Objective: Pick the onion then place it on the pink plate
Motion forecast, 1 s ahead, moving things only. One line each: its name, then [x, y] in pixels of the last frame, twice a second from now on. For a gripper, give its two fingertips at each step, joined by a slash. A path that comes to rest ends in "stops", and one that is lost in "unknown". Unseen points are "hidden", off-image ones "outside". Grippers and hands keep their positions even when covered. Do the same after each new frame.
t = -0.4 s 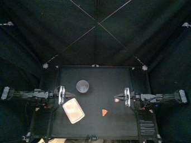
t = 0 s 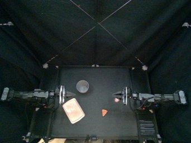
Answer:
right gripper: [113, 96]/[113, 94] [113, 101]/[114, 93] [115, 102]/[117, 95]

